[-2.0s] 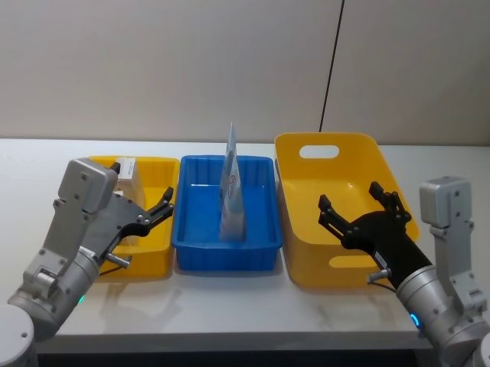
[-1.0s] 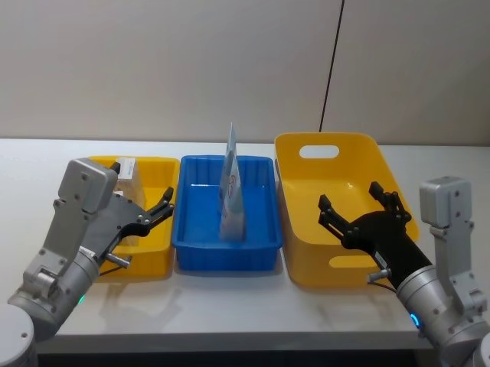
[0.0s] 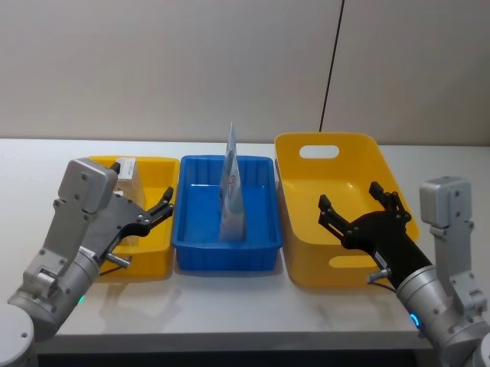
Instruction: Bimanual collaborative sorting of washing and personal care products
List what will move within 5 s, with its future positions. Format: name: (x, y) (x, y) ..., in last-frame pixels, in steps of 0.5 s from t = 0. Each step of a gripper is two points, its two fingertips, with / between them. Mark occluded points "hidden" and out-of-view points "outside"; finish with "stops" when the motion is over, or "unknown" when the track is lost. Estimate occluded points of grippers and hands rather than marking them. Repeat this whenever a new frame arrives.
robot's left gripper: (119, 166)/(168, 191) (119, 166)/(168, 191) (117, 174)/(166, 196) (109, 188)/(157, 205) (104, 196)/(151, 210) (93, 192)/(141, 205) (89, 188)/(136, 198) (84, 189)/(132, 198) (88, 198)/(134, 206) (89, 200)/(134, 208) (86, 204)/(131, 210)

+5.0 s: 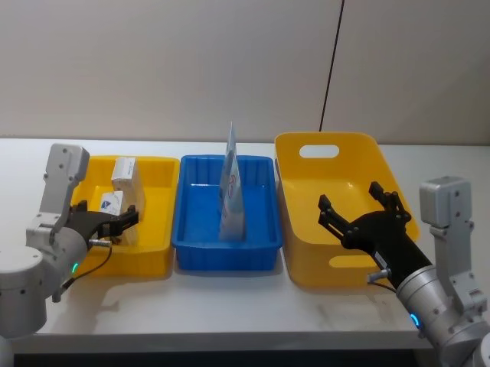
white marbled soap box: (119, 219) (119, 219) (116, 219) (114, 219) (113, 202) (124, 173) (144, 162) (169, 171) (194, 186) (222, 221) (249, 255)
robot's left gripper: (86, 204)/(131, 210) (87, 206)/(126, 210) (96, 208)/(116, 210) (97, 208)/(113, 210) (98, 189)/(113, 193) (110, 149)/(126, 157) (135, 133)/(149, 144) (162, 137)/(174, 152) (193, 156)/(201, 174) (229, 193)/(234, 214) (259, 231)/(261, 254)

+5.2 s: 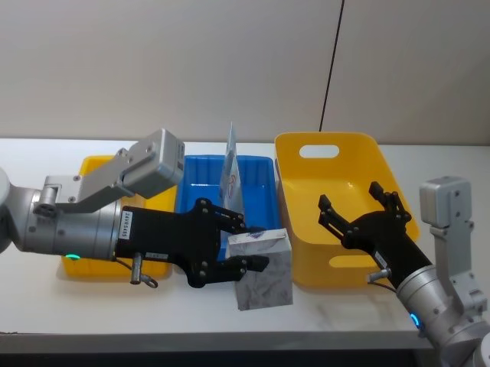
robot's right gripper: (323, 197)/(373, 183) (323, 197)/(373, 183) (323, 197)/(373, 183) (322, 205)/(369, 186) (329, 222)/(370, 195) (338, 250)/(368, 212) (330, 278)/(353, 232) (309, 293)/(332, 246) (290, 307)/(310, 256) (273, 305)/(291, 255) (258, 308)/(274, 256)

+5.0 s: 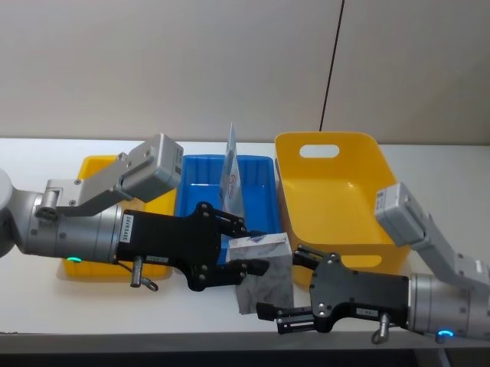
white marbled soap box: (261, 273) (261, 273) (261, 274) (260, 277) (270, 272) (293, 252) (322, 229) (356, 203) (383, 175) (385, 148) (368, 140)
robot's left gripper: (265, 242)/(265, 264) (264, 242)/(265, 264) (264, 242)/(265, 264) (266, 231)/(267, 276) (259, 217)/(263, 281) (235, 198)/(248, 257) (213, 191)/(236, 243) (190, 202)/(224, 245) (178, 210)/(216, 250) (174, 212)/(213, 251) (173, 213)/(212, 252)
robot's right gripper: (258, 308)/(274, 256) (252, 301)/(264, 262) (255, 291)/(260, 272) (254, 292)/(260, 274) (262, 287)/(268, 271) (284, 267)/(293, 252) (311, 241)/(323, 230) (343, 214)/(357, 207) (374, 186)/(390, 183) (377, 155)/(394, 154) (354, 151)/(371, 148)

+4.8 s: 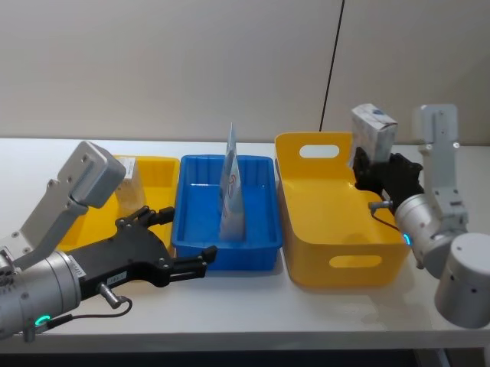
white marbled soap box: (373, 138) (360, 143) (347, 152) (332, 177) (318, 203) (309, 218) (309, 218) (309, 218) hidden hidden hidden
robot's right gripper: (362, 149)/(378, 147) (347, 156)/(363, 152) (340, 159)/(363, 154) (328, 163)/(372, 153) (319, 166)/(364, 154) (293, 178)/(336, 162) (257, 200)/(299, 179) (245, 205)/(287, 185) (231, 206)/(272, 186) (222, 200)/(263, 181) (214, 196)/(255, 177)

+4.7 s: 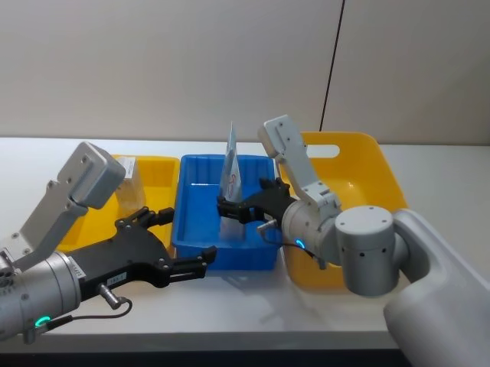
light blue and white refill pouch: (233, 202) (232, 202) (232, 201) (231, 193) (229, 182) (236, 146) (264, 101) (301, 93) (325, 109) (351, 177) (352, 225)
robot's right gripper: (220, 198)/(260, 179) (213, 195)/(250, 177) (220, 189)/(239, 180) (228, 186)/(232, 185) (229, 174)/(232, 173) (236, 124)/(239, 123) (272, 73)/(275, 72) (313, 70)/(316, 69) (336, 92)/(340, 91) (337, 101)/(349, 97) (327, 106)/(361, 97)

